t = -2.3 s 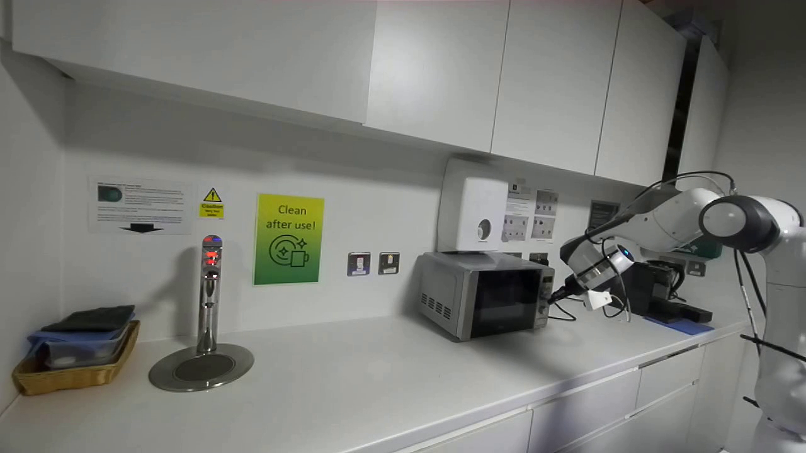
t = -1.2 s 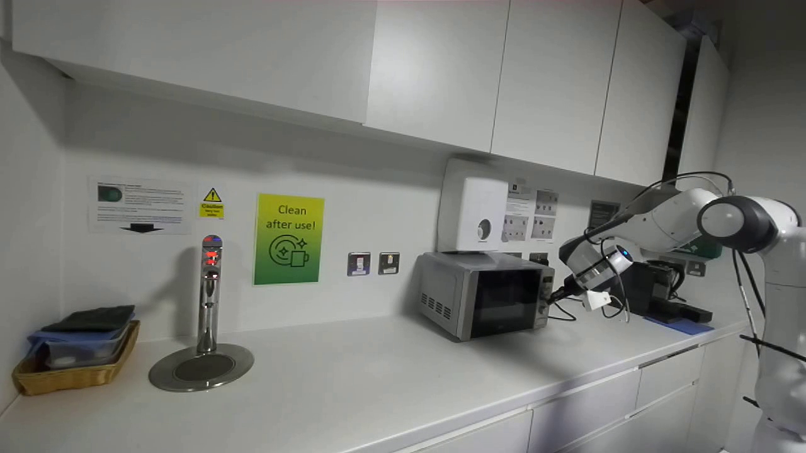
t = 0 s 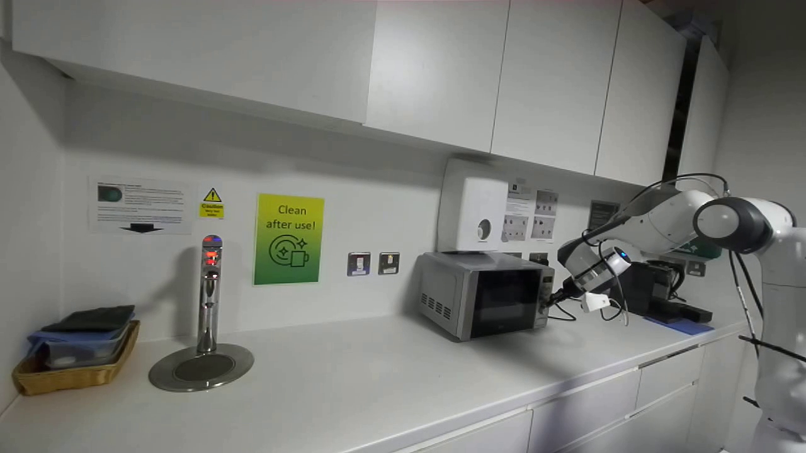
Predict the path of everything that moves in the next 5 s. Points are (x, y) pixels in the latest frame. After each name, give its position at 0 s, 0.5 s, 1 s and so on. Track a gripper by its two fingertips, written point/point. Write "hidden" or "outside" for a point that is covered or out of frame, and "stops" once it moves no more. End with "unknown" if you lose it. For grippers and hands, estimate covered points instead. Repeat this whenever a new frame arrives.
gripper: (547, 306)/(547, 306) (548, 305)/(548, 305) (548, 305)/(548, 305) (548, 304)/(548, 304) (547, 304)/(547, 305) (548, 305)/(548, 305) (561, 313)/(561, 313) (577, 322)/(577, 322) (585, 312)/(585, 312) (593, 301)/(593, 301) (599, 301)/(599, 302)

